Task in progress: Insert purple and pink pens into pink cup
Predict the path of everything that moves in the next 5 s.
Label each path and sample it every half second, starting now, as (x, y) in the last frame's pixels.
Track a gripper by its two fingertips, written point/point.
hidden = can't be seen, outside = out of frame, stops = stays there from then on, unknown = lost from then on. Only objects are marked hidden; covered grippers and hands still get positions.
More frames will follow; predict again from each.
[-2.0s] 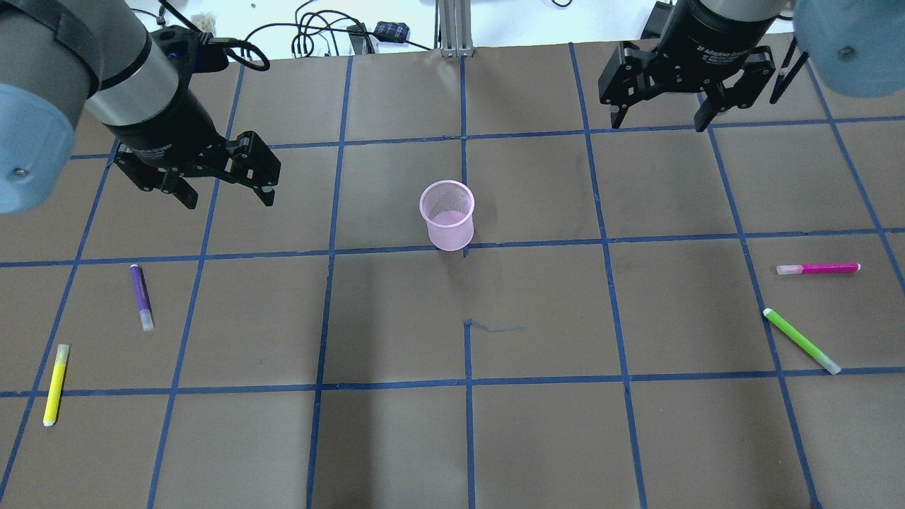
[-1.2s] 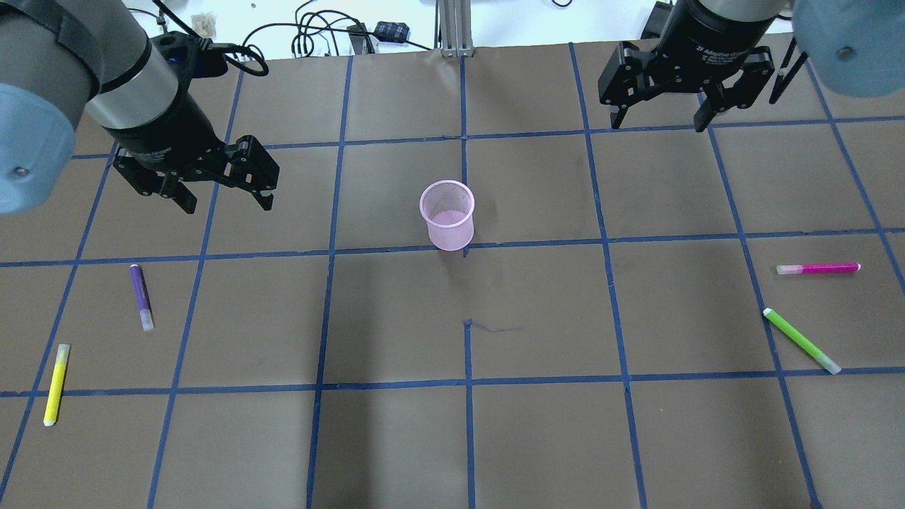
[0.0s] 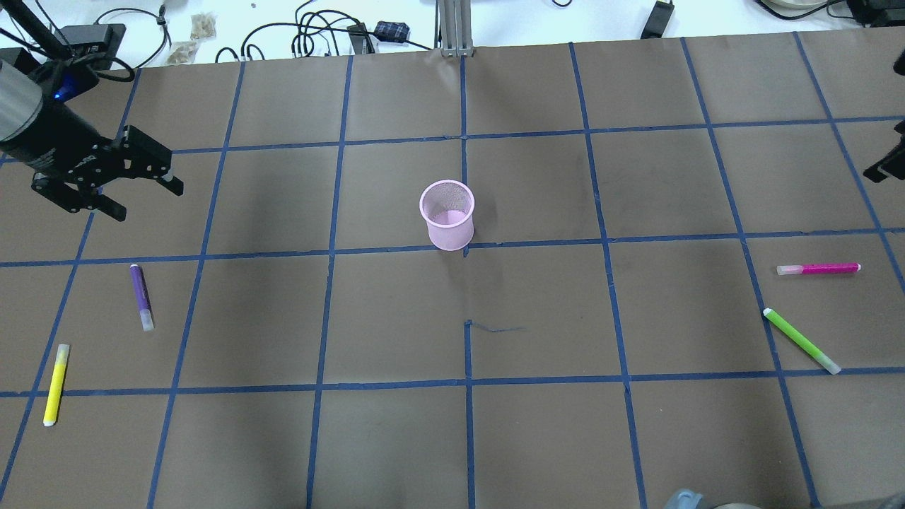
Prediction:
purple pen: (141, 297) (141, 297) (141, 297) (141, 297) (141, 297) (141, 297) (141, 297) (147, 277) (153, 258) (170, 237) (220, 216)
pink pen: (819, 269) (819, 269) (819, 269) (819, 269) (819, 269) (819, 268) (817, 266) (815, 229) (813, 192) (785, 165) (686, 164)
robot's left gripper: (125, 217)/(178, 194) (97, 266)/(143, 244) (89, 291)/(131, 266) (101, 296)/(141, 267) (105, 297)/(144, 266) (115, 297)/(142, 275) (117, 298)/(142, 278) (130, 291)/(137, 285) (131, 267)/(139, 262) (151, 213)/(161, 210) (194, 174)/(205, 171)
robot's right gripper: (870, 177)/(899, 135) (881, 226)/(877, 177) (856, 256)/(839, 209) (850, 283)/(828, 241) (847, 286)/(824, 245) (842, 281)/(824, 248) (840, 274)/(826, 250) (841, 261)/(836, 252) (870, 212)/(866, 202) (824, 157)/(821, 147) (707, 148)/(707, 137)

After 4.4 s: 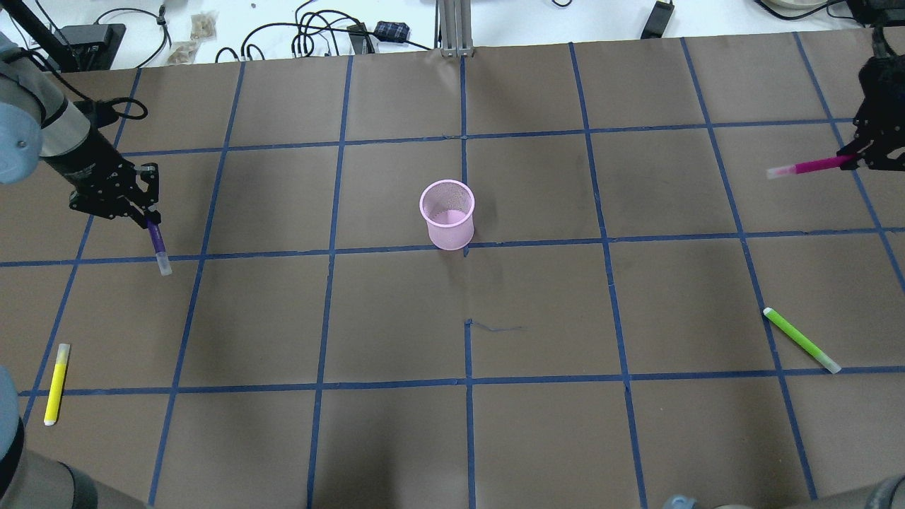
purple pen: (157, 243) (206, 222) (256, 201) (283, 191) (289, 192) (300, 187) (318, 174) (332, 168) (359, 171) (394, 167) (422, 168)
pink pen: (812, 165) (713, 164) (615, 163) (535, 175) (480, 197) (473, 204) (460, 210) stops
robot's left gripper: (145, 227)/(154, 224) (177, 183)/(188, 180) (244, 163)/(255, 159) (266, 165)/(276, 162) (274, 168)/(284, 164) (280, 163)/(290, 159) (303, 146)/(313, 142) (313, 139)/(323, 135) (336, 145)/(346, 140) (374, 145)/(383, 139) (401, 147)/(409, 140)
robot's right gripper: (847, 168)/(843, 158) (742, 146)/(741, 136) (621, 164)/(623, 153) (542, 182)/(546, 172) (493, 205)/(496, 195) (488, 212)/(492, 203) (482, 209)/(487, 193) (482, 204)/(496, 157) (519, 170)/(540, 122) (558, 156)/(600, 117) (563, 155)/(630, 138)

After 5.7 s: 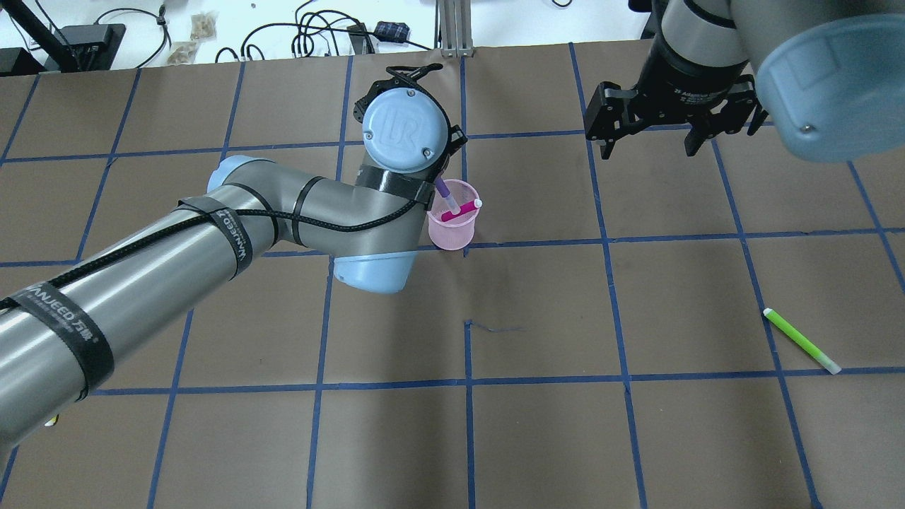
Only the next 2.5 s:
robot's left gripper: (422, 168)/(430, 163) (420, 177)/(429, 171) (406, 180)/(446, 152) (368, 168)/(418, 142) (303, 164)/(362, 153) (235, 175)/(296, 163)
robot's right gripper: (606, 153)/(684, 150) (607, 153)/(685, 150) (606, 154)/(684, 151) (606, 155)/(683, 151) (605, 141)/(683, 139) (602, 121)/(679, 120)

